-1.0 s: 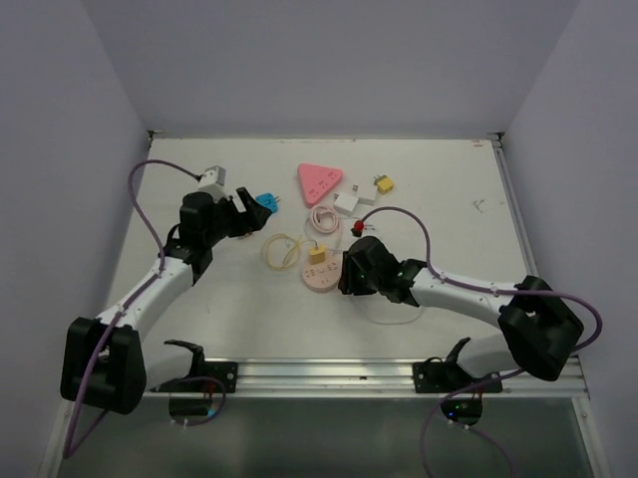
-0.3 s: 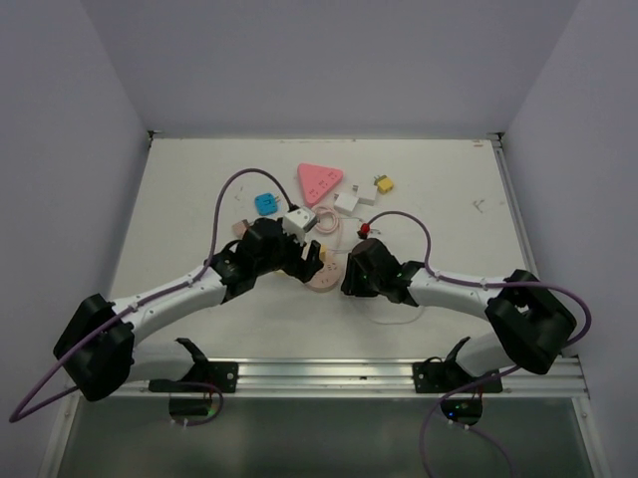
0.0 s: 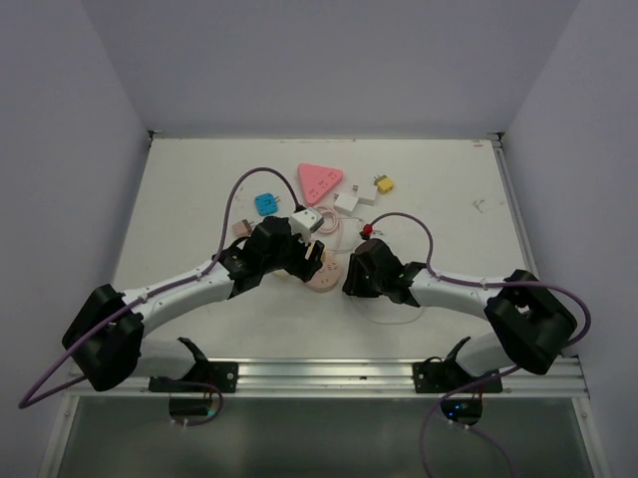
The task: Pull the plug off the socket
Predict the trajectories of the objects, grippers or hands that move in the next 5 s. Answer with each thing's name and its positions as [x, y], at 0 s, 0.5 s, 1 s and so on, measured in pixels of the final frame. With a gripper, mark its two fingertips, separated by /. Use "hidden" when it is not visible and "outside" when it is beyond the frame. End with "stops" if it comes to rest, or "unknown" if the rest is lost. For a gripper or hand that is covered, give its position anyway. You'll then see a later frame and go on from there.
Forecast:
yellow plug with cable: [317, 255] hidden hidden [316, 256] hidden hidden hidden hidden hidden hidden [223, 252]
round pink socket: [322, 272] [322, 272] [322, 272] [321, 273] [318, 280] [312, 279] [306, 278] [304, 277] [302, 276] [300, 275] [312, 275]
coiled pink cord: [324, 219] hidden hidden hidden hidden hidden [276, 227] [273, 228] [271, 228] [268, 229] [275, 233]
robot's left gripper: [302, 249]/[322, 264] [312, 234]/[331, 251] [310, 243]/[325, 259] [315, 245]/[322, 253] [306, 260]/[314, 266] [302, 262]/[312, 267] [292, 262]/[301, 266] [286, 256]/[296, 259] [279, 217]/[289, 217] [217, 236]/[226, 232] [210, 251]/[216, 246]
robot's right gripper: [343, 288]/[353, 288] [334, 285]/[344, 285] [338, 284]/[347, 284] [336, 280]/[345, 281] [319, 275]/[327, 276] [316, 275]/[319, 276] [304, 273]/[306, 274] [301, 273]/[303, 274] [300, 272]/[303, 273] [300, 271]/[303, 272] [307, 269]/[311, 271]

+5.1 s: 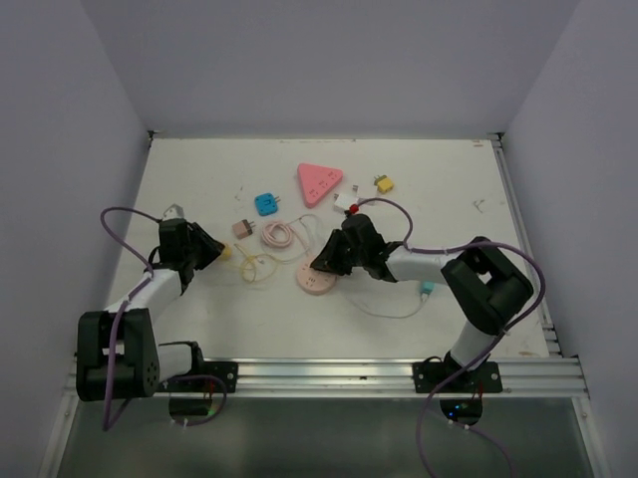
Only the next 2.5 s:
yellow plug with cable: [223, 252] [242, 263] stops
round pink socket: [316, 275] [347, 281] stops
coiled pink cord: [278, 234] [302, 245] stops
robot's left gripper: [215, 251]/[222, 246] [228, 267]/[240, 256] [203, 252]/[227, 233] [122, 181]/[163, 163] [74, 179]/[125, 159] [77, 182]/[128, 162]
robot's right gripper: [315, 268]/[318, 270] [347, 269]/[363, 273] [374, 235]/[410, 234] [459, 201]/[508, 203] [532, 214]/[588, 220] [528, 214]/[584, 219]

